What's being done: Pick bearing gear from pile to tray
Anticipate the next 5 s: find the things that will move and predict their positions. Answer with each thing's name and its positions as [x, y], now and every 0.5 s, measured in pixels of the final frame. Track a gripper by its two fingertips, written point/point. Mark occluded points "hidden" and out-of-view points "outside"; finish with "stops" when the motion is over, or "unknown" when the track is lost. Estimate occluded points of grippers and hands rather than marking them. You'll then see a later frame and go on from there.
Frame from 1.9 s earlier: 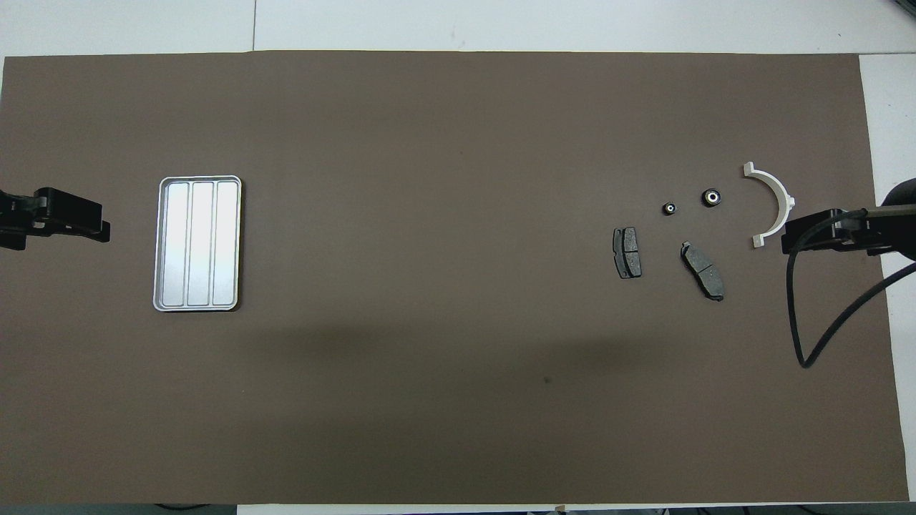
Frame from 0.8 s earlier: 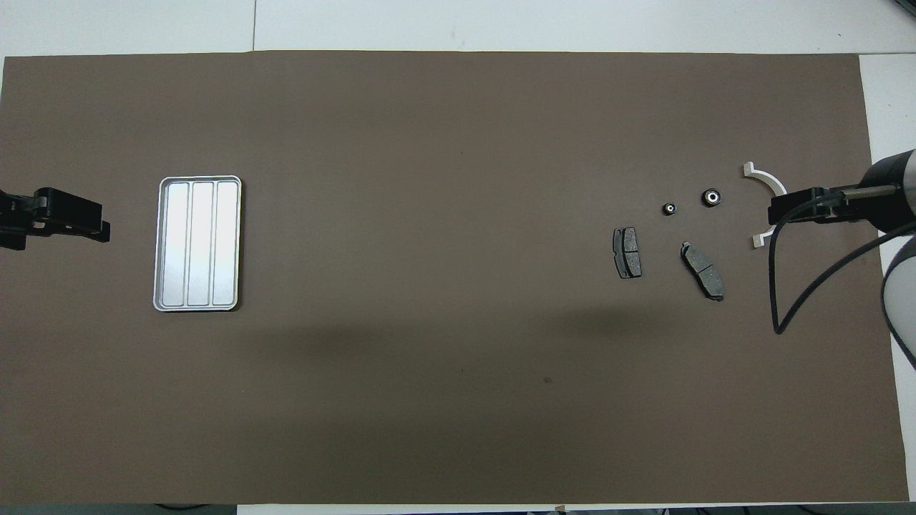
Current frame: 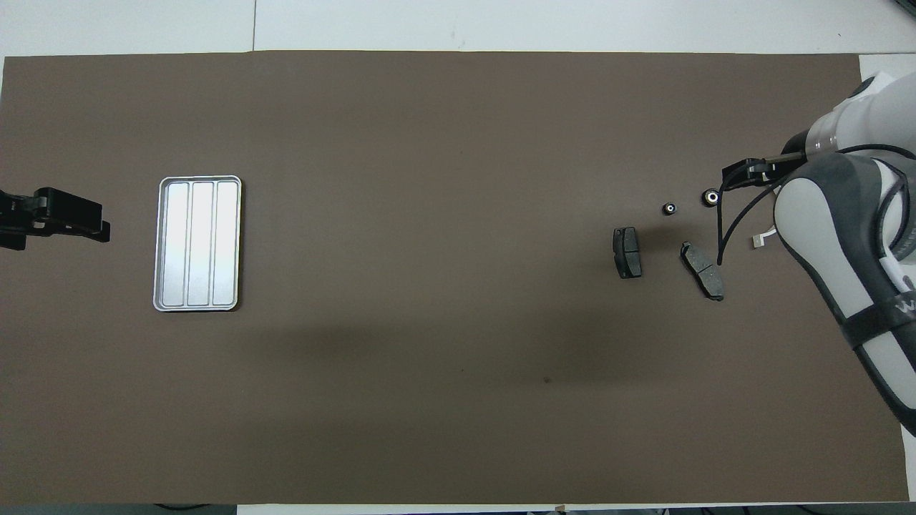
robot's right gripper: [781, 178]/[727, 183] [751, 175]/[703, 179] [739, 173]/[693, 178] [743, 184]/[698, 191] [748, 186]/[703, 192] [742, 191]/[698, 198] [738, 192]/[694, 199] [731, 195]/[695, 201] [721, 193]/[704, 196] [706, 152]/[685, 153] [518, 212]/[496, 209]

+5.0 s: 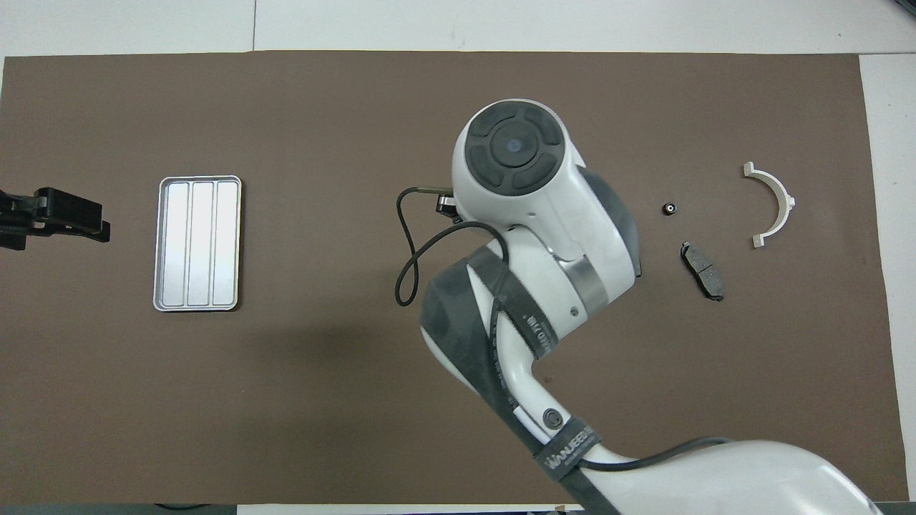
robot's left gripper: [100, 232]/[19, 240] [100, 232]/[19, 240] [100, 232]/[19, 240] [100, 232]/[19, 240] [100, 232]/[19, 240] [101, 234]/[21, 242] [103, 234]/[23, 242] [109, 237]/[30, 244] [151, 233]/[73, 242] [291, 226]/[222, 245] [452, 241]/[399, 264]
robot's right gripper: [506, 220]/[483, 216] [470, 245]/[449, 241] [461, 266]/[442, 264] [463, 274]/[445, 272] [467, 278]/[449, 276] [471, 277]/[453, 275] [473, 277]/[452, 275] [499, 252]/[456, 248] [603, 180]/[558, 182] [693, 167]/[649, 175] [691, 189]/[649, 198]

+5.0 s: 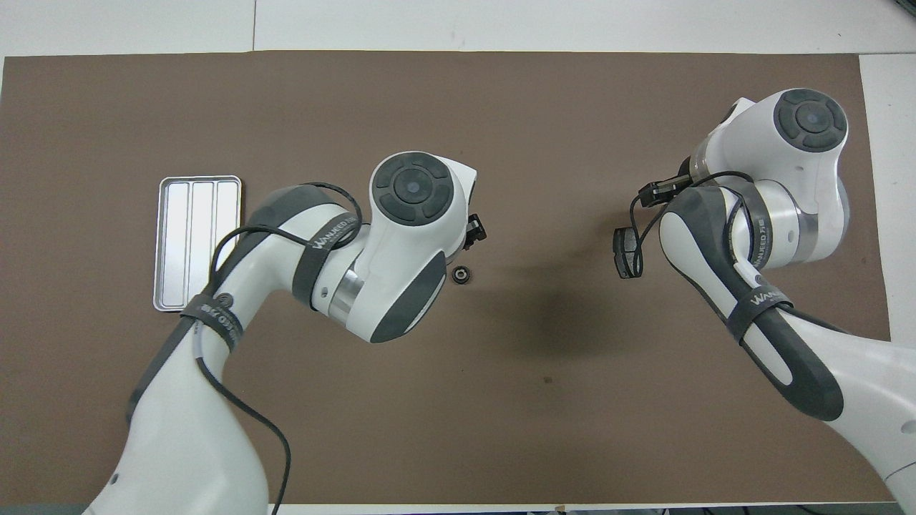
large black bearing gear: [461, 275] [461, 275] hidden hidden hidden hidden hidden [269, 225] [226, 242] [208, 259] [211, 269]
robot's left gripper: [461, 242]/[410, 266] [470, 237]/[425, 261] [478, 259]/[436, 278] [482, 264]/[441, 283] [479, 266]/[442, 283] [466, 270]/[449, 278] [438, 255]/[421, 263] [299, 231]/[279, 238] [218, 244]/[198, 247] [209, 260]/[190, 263] [217, 270]/[198, 272]
robot's right gripper: [692, 190]/[650, 200] [703, 195]/[662, 205] [696, 199]/[657, 209] [690, 202]/[651, 212] [682, 204]/[647, 213] [669, 203]/[657, 207] [690, 171]/[677, 174] [673, 143]/[658, 146] [506, 196]/[490, 196] [470, 263]/[457, 263] [462, 284]/[449, 285]

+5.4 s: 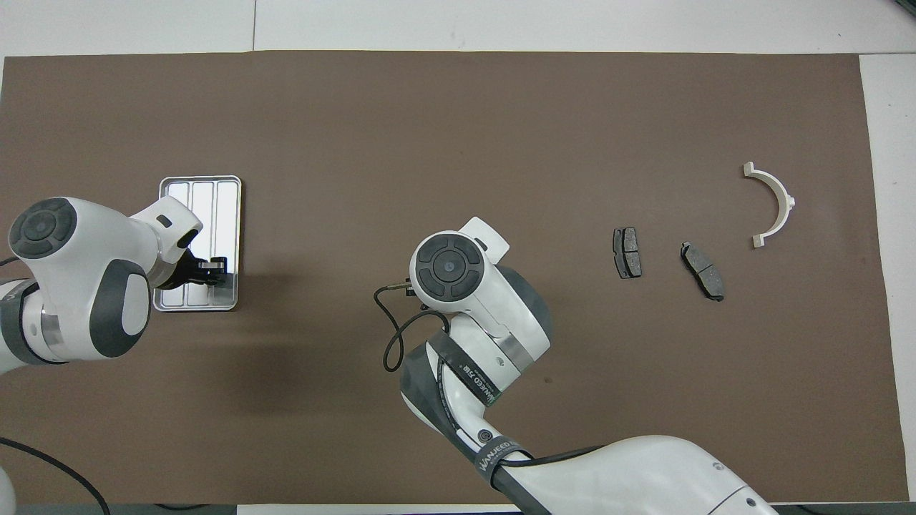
robot's left gripper: [220, 274]/[202, 276] [222, 276]/[204, 278] [222, 271]/[196, 274] [214, 246]/[186, 250] [317, 236]/[288, 245] [473, 269]/[448, 279] [468, 274]/[443, 285] [466, 282]/[441, 292] [469, 283]/[444, 293] stops
robot's right gripper: [458, 287]/[445, 288] [463, 289]/[450, 290] [465, 288]/[453, 288] [475, 255]/[441, 254] [637, 154]/[582, 166] [804, 126]/[737, 149] [864, 172]/[788, 189] [881, 192]/[798, 206] [862, 205]/[778, 217] [854, 206]/[771, 218] [864, 208]/[780, 219]

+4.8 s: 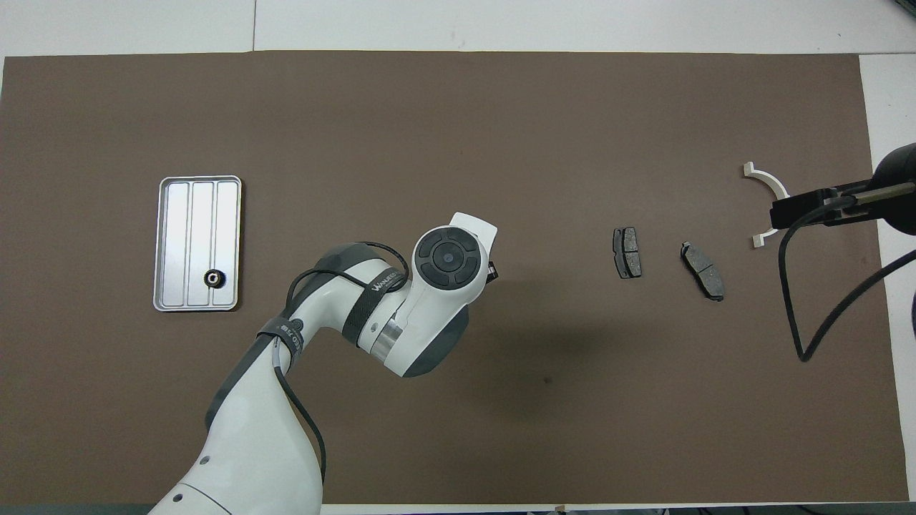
robot's left gripper: [466, 284]/[447, 292] [463, 288]/[452, 293] [426, 256]/[414, 262] [280, 212]/[267, 217] [195, 212]/[181, 215] [193, 225]/[180, 228] [198, 232]/[185, 234] [204, 231]/[176, 236] [185, 207]/[132, 218] [119, 232]/[54, 246] [111, 247]/[43, 261]
robot's right gripper: [861, 206]/[777, 218] [864, 209]/[780, 220] [860, 212]/[775, 220] [856, 216]/[771, 221] [889, 217]/[804, 217] [907, 218]/[821, 215] [913, 221]/[827, 217] [908, 234]/[823, 230] [908, 239]/[823, 236] stops

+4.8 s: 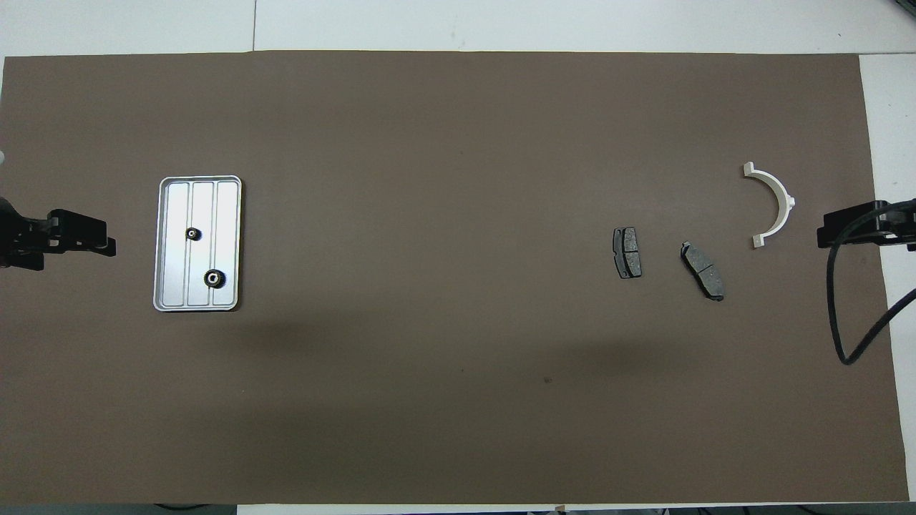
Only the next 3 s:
robot's left gripper: [107, 247]/[38, 261] [106, 236]/[38, 250] [117, 228]/[50, 241] [121, 228]/[53, 240] [108, 218]/[38, 230] [123, 206]/[50, 215] [123, 203]/[49, 211]

